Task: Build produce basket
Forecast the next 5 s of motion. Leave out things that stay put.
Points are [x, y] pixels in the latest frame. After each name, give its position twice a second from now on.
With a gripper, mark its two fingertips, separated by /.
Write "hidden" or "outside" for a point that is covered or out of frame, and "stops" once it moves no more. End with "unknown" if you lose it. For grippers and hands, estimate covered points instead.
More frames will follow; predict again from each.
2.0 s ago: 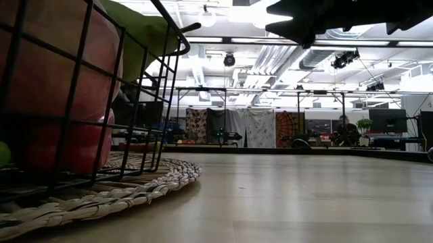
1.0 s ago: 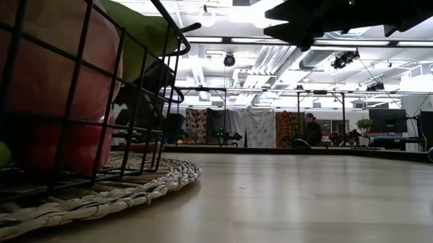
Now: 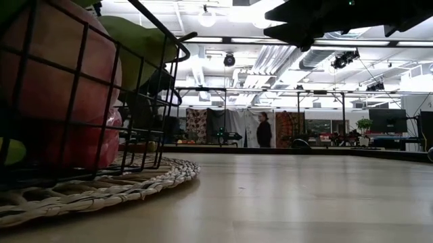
reddish-brown sweet potato: [139, 147] [139, 147] [139, 147] [139, 147] [139, 147] [139, 147] [139, 147] [139, 147] [139, 147] [145, 127] [149, 47]
robot's left gripper: [153, 129]/[153, 129] [149, 135]/[149, 135] [146, 135]/[146, 135] [161, 128]/[161, 128] [163, 93]/[163, 93] [152, 100]/[154, 101] [148, 124]/[139, 131] [143, 139]/[133, 145] [141, 141]/[133, 146] [141, 127]/[140, 128] [162, 43]/[162, 41]

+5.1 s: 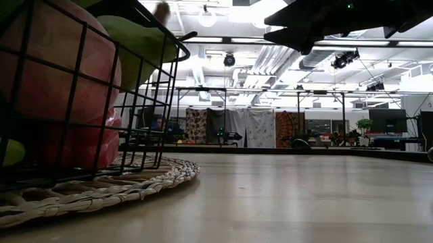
reddish-brown sweet potato: [150, 28] [136, 18] hidden hidden hidden hidden hidden hidden hidden hidden hidden
robot's left gripper: [160, 27]/[159, 24] [141, 17]/[138, 11] [140, 10]/[137, 4] outside outside outside outside outside [148, 19]/[146, 10] [146, 5]/outside [146, 5]/outside
robot's right gripper: [263, 22]/[263, 37] [263, 22]/[263, 37] [263, 22]/[263, 37] [263, 22]/[263, 37] [263, 23]/[263, 37] [263, 23]/[263, 37] [263, 21]/[263, 36] [263, 20]/[263, 34] [263, 21]/[263, 35] [263, 22]/[263, 36] outside

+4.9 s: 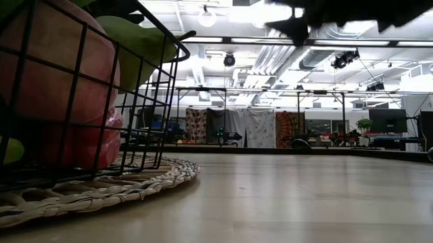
bunch of dark grapes: [432, 155] [432, 155] [432, 155] [432, 155] [432, 155] [432, 155] [432, 158] [427, 161] [412, 108] [363, 83] [308, 69]
robot's right gripper: [264, 6]/[261, 26] [367, 2]/[349, 36] outside outside outside outside outside outside outside outside [248, 6]/[248, 6]

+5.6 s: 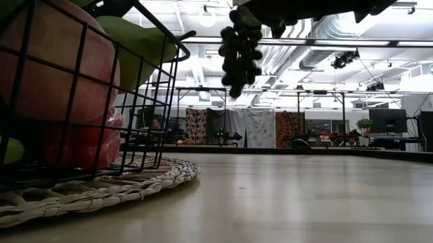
bunch of dark grapes: [241, 51] [240, 54] [238, 57] [223, 42] [204, 22] [189, 5] hidden hidden hidden hidden hidden
robot's right gripper: [237, 12]/[237, 12] [237, 11]/[237, 11] [237, 11]/[237, 11] [237, 12]/[237, 12] outside outside outside outside outside outside outside

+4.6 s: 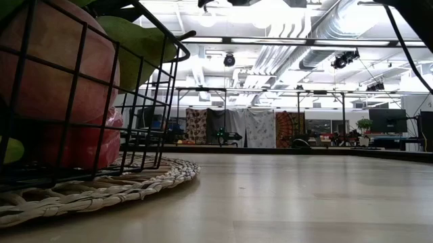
robot's right gripper: outside outside outside outside outside [139, 24]/[140, 39] outside outside outside outside outside

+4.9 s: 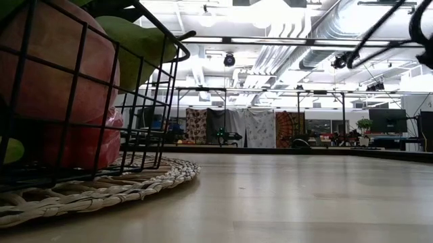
pink dragon fruit: hidden hidden hidden hidden hidden hidden [299, 83] [272, 80] [251, 78] [250, 72] [245, 49]
robot's left gripper: outside outside outside outside outside outside outside outside [174, 0]/outside outside [171, 10]/[171, 6]
robot's right gripper: outside outside outside outside outside [375, 67]/[375, 67] [280, 33]/[280, 33] [255, 32]/[255, 32] [252, 39]/[252, 39] [252, 38]/[252, 38] [247, 1]/[247, 1]

